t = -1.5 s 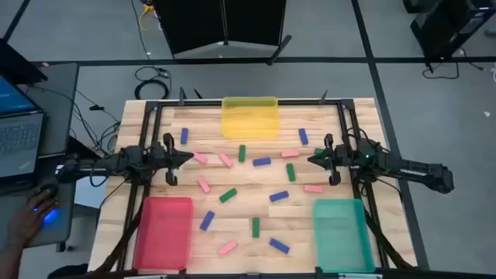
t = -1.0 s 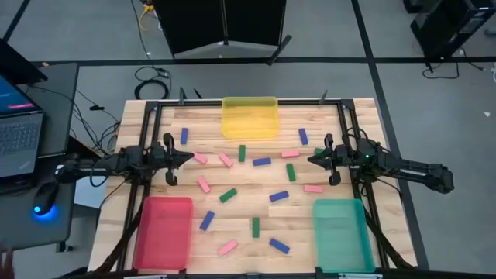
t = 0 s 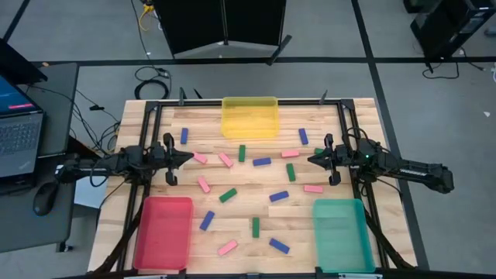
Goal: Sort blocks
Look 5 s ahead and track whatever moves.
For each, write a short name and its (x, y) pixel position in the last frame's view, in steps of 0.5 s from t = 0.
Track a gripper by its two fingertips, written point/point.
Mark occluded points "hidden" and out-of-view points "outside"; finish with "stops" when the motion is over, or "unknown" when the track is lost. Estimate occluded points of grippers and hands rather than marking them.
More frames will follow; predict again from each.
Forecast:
robot's left gripper: (194, 156)/(194, 156) (191, 151)/(191, 152) (181, 141)/(181, 142) (193, 135)/(194, 135) (178, 140)/(185, 145) (171, 149)/(178, 156) (170, 150)/(180, 159) (173, 153)/(182, 161) (177, 158)/(181, 162) (187, 148)/(190, 151) (261, 146)/(263, 151)
robot's right gripper: (308, 160)/(307, 159) (308, 160)/(307, 159) (308, 157)/(308, 155) (327, 128)/(327, 127) (329, 119)/(329, 118) (319, 126)/(319, 126) (312, 126)/(312, 125) (306, 129)/(306, 128) (306, 129)/(306, 129) (306, 129)/(306, 128) (323, 132)/(323, 130)

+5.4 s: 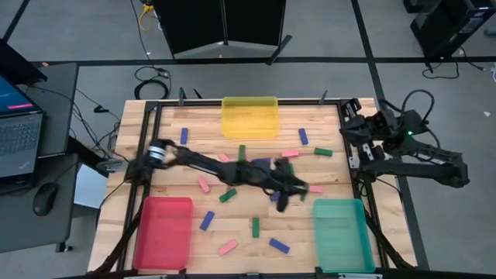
green block: (304, 193) (330, 218) (329, 208) stops
pink block: (290, 153) (290, 153) (290, 153) (290, 153) (290, 153) (290, 153) (289, 153) (263, 166) (231, 182) (199, 198) (181, 213)
robot's left gripper: (310, 187)/(310, 192) (335, 213)/(335, 217) (337, 206)/(336, 219) (322, 189)/(322, 198) (250, 147)/(253, 153) (225, 134)/(230, 140) (215, 129)/(221, 137) (208, 130)/(213, 138) (197, 126)/(202, 133) (193, 125)/(198, 132) (191, 124)/(197, 130)
robot's right gripper: (339, 130)/(339, 129) (341, 130)/(341, 129) (332, 135)/(331, 131) (320, 131)/(319, 124) (295, 153)/(295, 148) (292, 158)/(293, 148) (289, 159)/(291, 148) (289, 155)/(290, 151) (254, 167)/(254, 162) (198, 200)/(198, 194) (175, 219)/(174, 214)

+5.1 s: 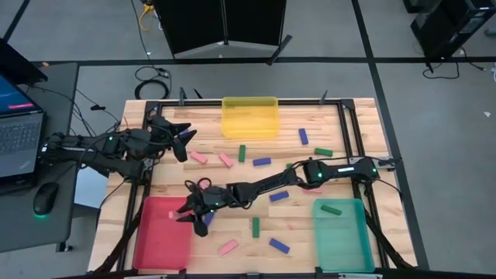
pink block: (178, 215) (163, 212) stops
blue block: (184, 136) (184, 136) (184, 136) (184, 136) (186, 136) hidden (229, 110) hidden (244, 125) stops
robot's left gripper: (191, 124)/(197, 130) (190, 123)/(197, 128) (184, 125)/(193, 128) (180, 132)/(193, 135) (186, 138)/(192, 139) (202, 123)/(206, 124) (233, 113)/(237, 115) (238, 110)/(248, 118) (231, 124)/(240, 134) (220, 137)/(228, 148) (201, 142)/(210, 152)
robot's right gripper: (175, 220)/(175, 212) (194, 193)/(196, 178) (254, 161)/(259, 148) (267, 165)/(272, 149) (270, 162)/(274, 147) (275, 153)/(282, 139) (279, 140)/(287, 130) (292, 129)/(302, 124) (298, 137)/(310, 131) (297, 140)/(306, 136) (303, 138)/(307, 136)

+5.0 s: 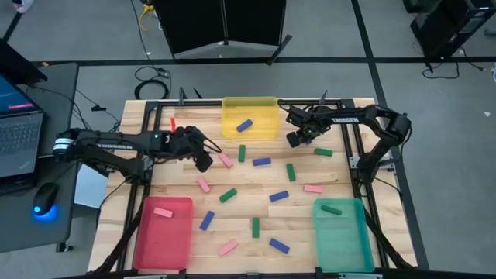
blue block: (305, 136) (288, 131) (270, 125) (263, 124) stops
pink block: hidden hidden (199, 157) (203, 158) (206, 159) (201, 163) hidden hidden (170, 241) stops
robot's left gripper: (201, 142)/(210, 152) (192, 145)/(199, 157) (194, 146)/(197, 159) (199, 151)/(200, 164) (200, 156)/(201, 161) (203, 155)/(204, 160) (177, 209)/(177, 215) (167, 229)/(167, 239) (180, 214)/(179, 235) (190, 173)/(196, 194) (191, 146)/(201, 162)
robot's right gripper: (303, 138)/(307, 136) (275, 119)/(279, 116) (258, 119)/(269, 108) (258, 116)/(267, 105) (258, 118)/(266, 106) (253, 131)/(260, 117) (251, 169)/(253, 152) (235, 207)/(234, 188) (227, 210)/(225, 192) (234, 200)/(232, 188) (234, 196)/(234, 191)

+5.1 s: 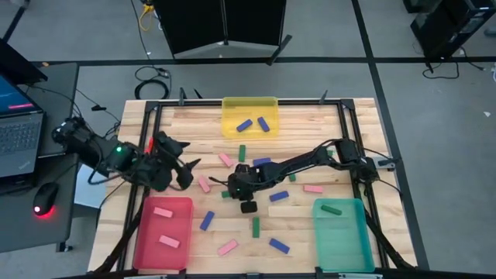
green block: (230, 193) (268, 203) (320, 215) (339, 221) (339, 222) (339, 222) hidden hidden (339, 222) stops
robot's left gripper: (191, 143)/(201, 158) (200, 138)/(207, 151) (215, 149)/(216, 162) (227, 154)/(223, 167) (230, 153)/(225, 165) (225, 158)/(224, 162) (214, 167)/(212, 172) (171, 209)/(170, 214) (165, 223)/(164, 237) (187, 225)/(185, 247) (201, 206)/(204, 226)
robot's right gripper: (237, 196)/(236, 191) (272, 203)/(272, 197) (339, 225)/(342, 220) (341, 233)/(350, 217) (337, 233)/(346, 218) (330, 228)/(337, 214) (321, 221)/(328, 208) (292, 216)/(295, 201) (281, 207)/(282, 192) (281, 202)/(280, 188) (279, 197)/(279, 192)

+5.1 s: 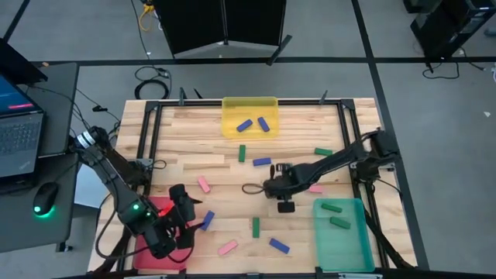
blue block: hidden (261, 125) (258, 106) (243, 112) (243, 112) (243, 112) (243, 112) (243, 112) (243, 112) hidden (243, 112)
blue block: (207, 220) (207, 220) hidden (207, 220) (207, 220) (207, 220) (208, 221) hidden hidden (238, 119) hidden
robot's left gripper: (203, 202)/(206, 222) (213, 190)/(217, 209) (216, 188)/(222, 206) (219, 180)/(227, 197) (218, 185)/(227, 199) (206, 205)/(214, 218) (206, 211)/(211, 220) (229, 196)/(230, 201) (249, 124)/(251, 128) (242, 111)/(250, 121) (236, 110)/(243, 125)
robot's right gripper: (278, 194)/(278, 188) (261, 132)/(264, 127) (253, 112)/(262, 103) (252, 112)/(259, 100) (287, 142)/(294, 126) (298, 158)/(303, 142) (297, 161)/(302, 145) (297, 157)/(303, 142) (297, 156)/(303, 142) (287, 162)/(293, 149) (285, 168)/(294, 158)

